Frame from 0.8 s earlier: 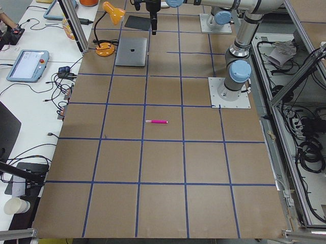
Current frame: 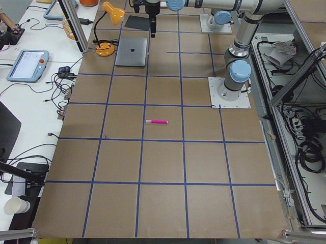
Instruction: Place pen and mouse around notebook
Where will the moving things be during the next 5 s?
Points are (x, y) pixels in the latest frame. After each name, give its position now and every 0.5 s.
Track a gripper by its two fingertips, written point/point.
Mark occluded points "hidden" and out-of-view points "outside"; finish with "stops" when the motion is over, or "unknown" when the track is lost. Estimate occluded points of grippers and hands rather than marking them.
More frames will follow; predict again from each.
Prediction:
pink pen: (156, 121) (156, 121) (156, 121) (156, 121) (156, 121) (156, 121) (156, 121) (158, 109) (160, 93) (162, 78) (162, 65)
white computer mouse: (164, 5) (164, 5) (164, 5) (164, 5) (164, 5) (164, 5) (164, 5) (163, 4) (163, 2) (162, 1) (156, 3)
right gripper: (153, 38)/(153, 34) (154, 64)/(154, 60) (156, 86)/(156, 81) (157, 105)/(157, 100) (158, 124)/(158, 119) (158, 124)/(158, 120) (158, 123)/(158, 120) (160, 110)/(160, 108) (162, 94)/(161, 91) (165, 77)/(163, 75) (165, 64)/(163, 63)
left gripper: outside outside outside outside outside (163, 4)/(163, 1) (163, 6)/(163, 2) (162, 6)/(162, 2) (162, 5)/(162, 1) (161, 4)/(161, 0) (154, 6)/(155, 2)

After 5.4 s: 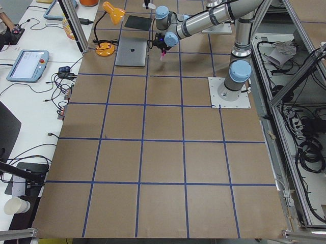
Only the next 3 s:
white computer mouse: (149, 6) (141, 13) (136, 18) (135, 21) stops
right gripper: (165, 54)/(162, 53) (164, 52)/(161, 52) (164, 50)/(161, 49) (167, 46)/(162, 45) (165, 42)/(163, 39) (159, 41)/(158, 38) (152, 40)/(152, 37)
left gripper: (147, 9)/(148, 5) (138, 15)/(140, 11) (133, 20)/(135, 16) (133, 21)/(135, 17) (138, 8)/(139, 4) outside outside

